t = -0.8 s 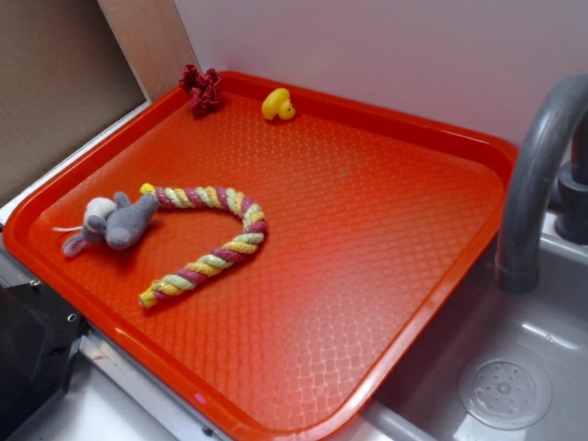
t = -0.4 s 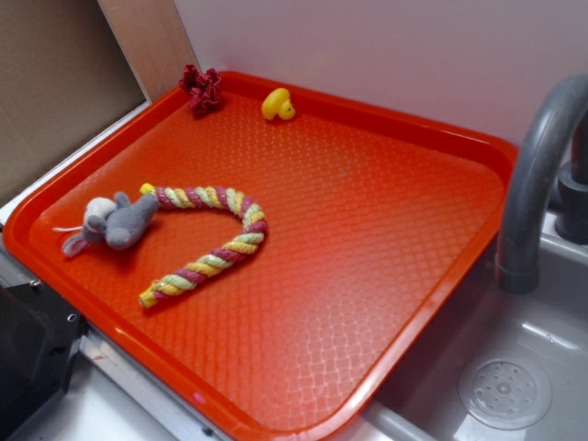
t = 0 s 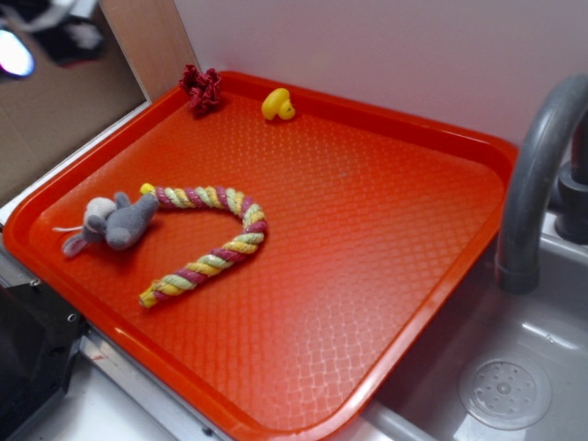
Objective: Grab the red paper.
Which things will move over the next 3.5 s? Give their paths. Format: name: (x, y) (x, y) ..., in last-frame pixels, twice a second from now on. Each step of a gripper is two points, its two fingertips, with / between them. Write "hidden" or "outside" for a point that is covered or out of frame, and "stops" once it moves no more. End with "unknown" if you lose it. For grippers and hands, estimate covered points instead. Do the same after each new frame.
crumpled red paper: (200, 88) (200, 88) (200, 88) (196, 86) (193, 85) (191, 85) (183, 81) (153, 59)
robot's right gripper: (21, 67)/(80, 54) (126, 95)/(182, 64) (165, 94)/(209, 56) (165, 94)/(206, 58) (163, 102)/(204, 70) (185, 102)/(218, 79) (170, 88)/(207, 69) (122, 56)/(166, 45)

